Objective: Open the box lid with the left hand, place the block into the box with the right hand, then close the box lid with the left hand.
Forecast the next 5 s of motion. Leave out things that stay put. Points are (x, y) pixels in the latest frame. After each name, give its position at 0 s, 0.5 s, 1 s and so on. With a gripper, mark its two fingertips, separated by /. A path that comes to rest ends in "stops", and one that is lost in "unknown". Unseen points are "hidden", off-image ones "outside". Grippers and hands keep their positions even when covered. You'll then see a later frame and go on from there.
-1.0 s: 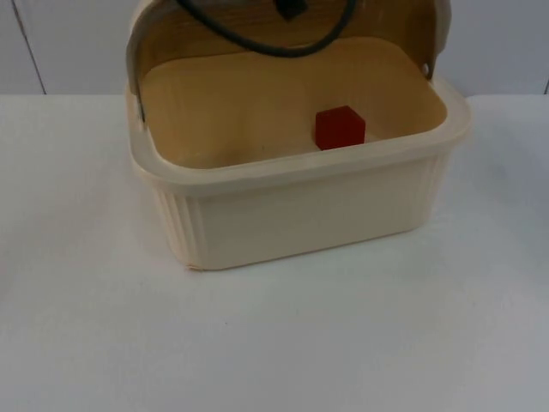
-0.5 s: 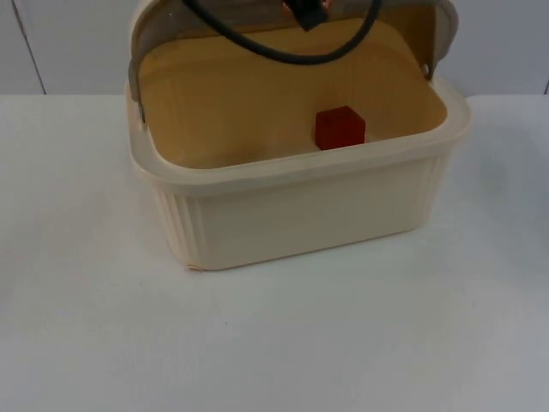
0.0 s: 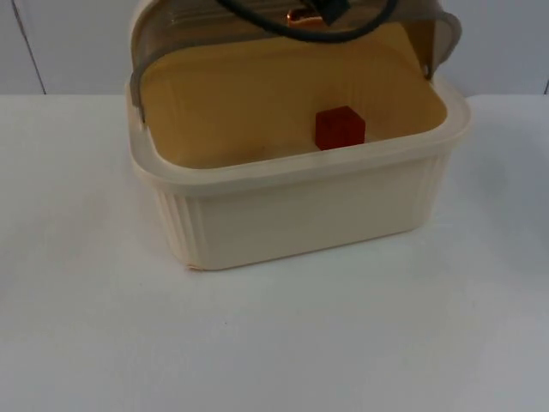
translucent brown ribbed box lid: (290, 26) (293, 60) (294, 81) stops
black robot gripper: (331, 21)/(346, 9) (322, 112)/(337, 101) (317, 167)/(331, 156) outside outside outside outside outside outside outside outside

